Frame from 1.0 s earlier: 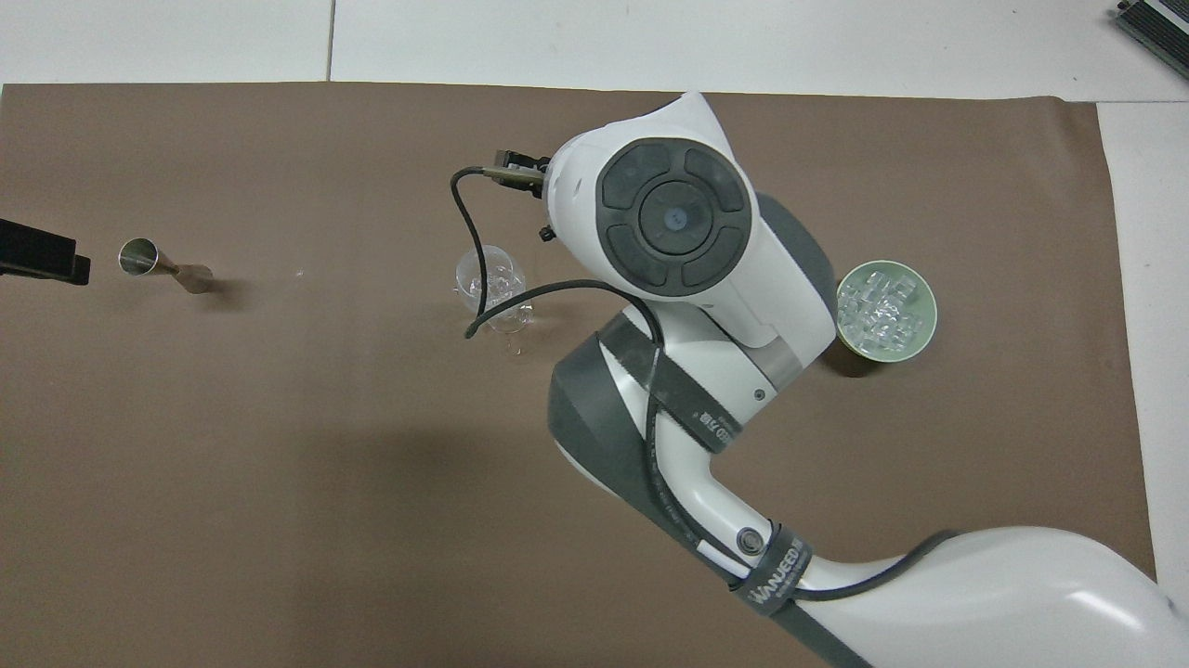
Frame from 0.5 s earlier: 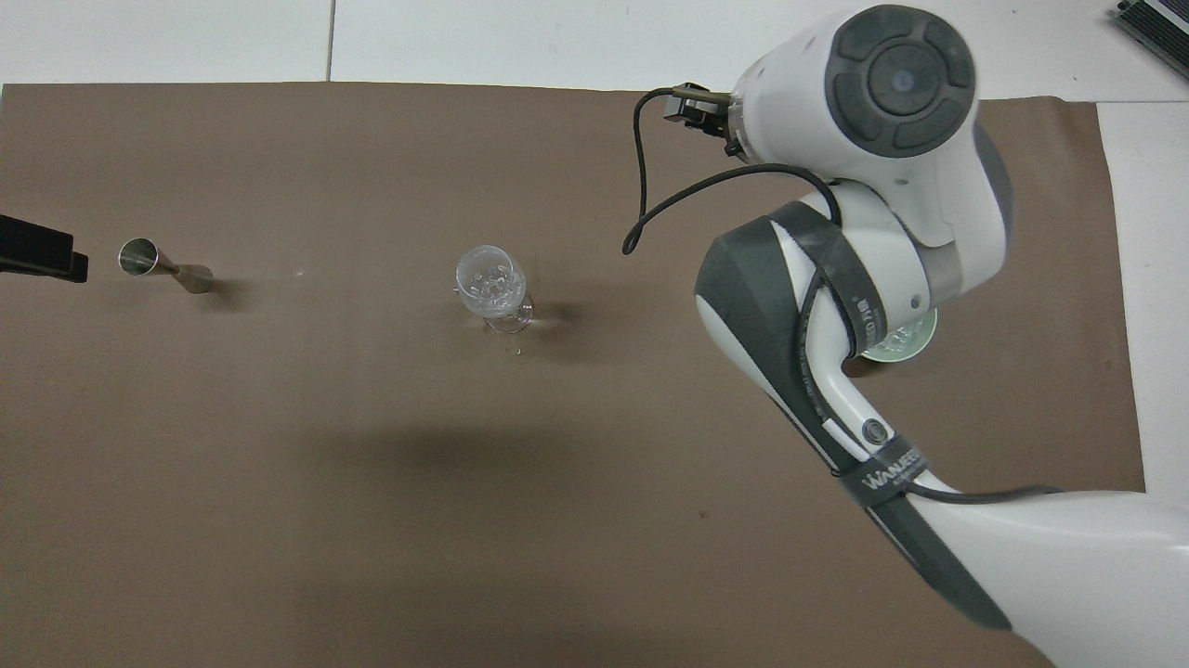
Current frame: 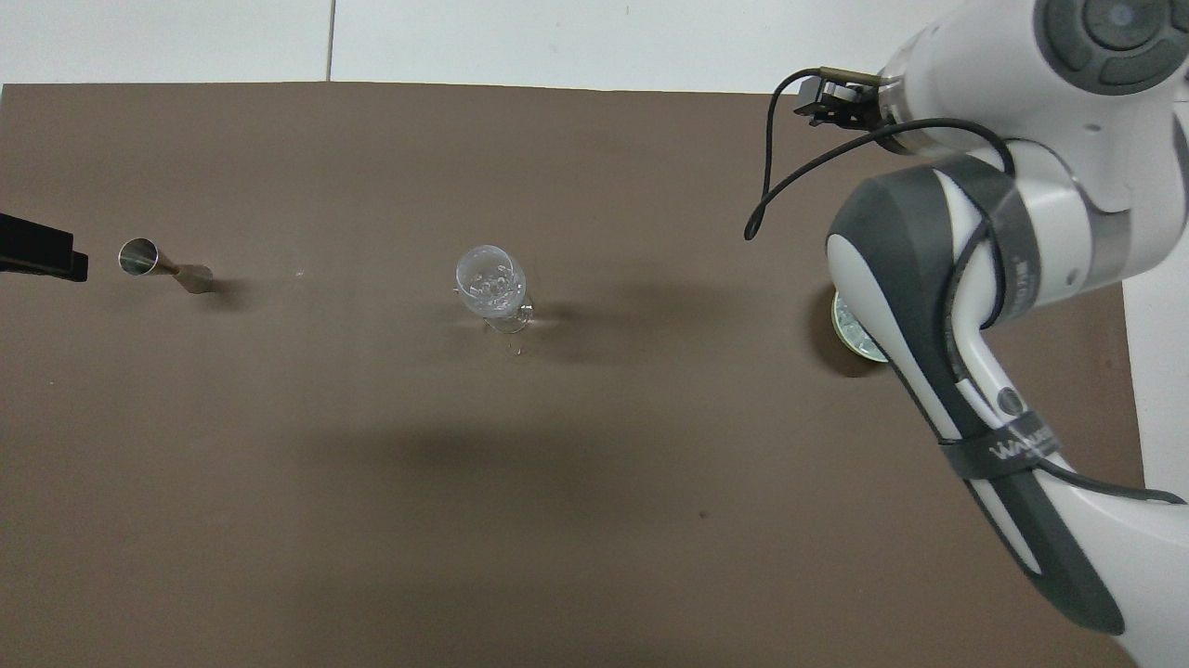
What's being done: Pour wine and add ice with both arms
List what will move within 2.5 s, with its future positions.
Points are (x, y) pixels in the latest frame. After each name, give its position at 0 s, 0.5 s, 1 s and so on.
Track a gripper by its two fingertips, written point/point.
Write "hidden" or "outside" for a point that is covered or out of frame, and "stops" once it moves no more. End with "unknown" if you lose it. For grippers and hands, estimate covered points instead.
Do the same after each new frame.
robot's right gripper: (898, 138)/(813, 114) (1050, 195)/(956, 171) (1152, 256)/(1049, 231) outside/(1095, 285) outside/(1104, 291) outside/(1103, 298)

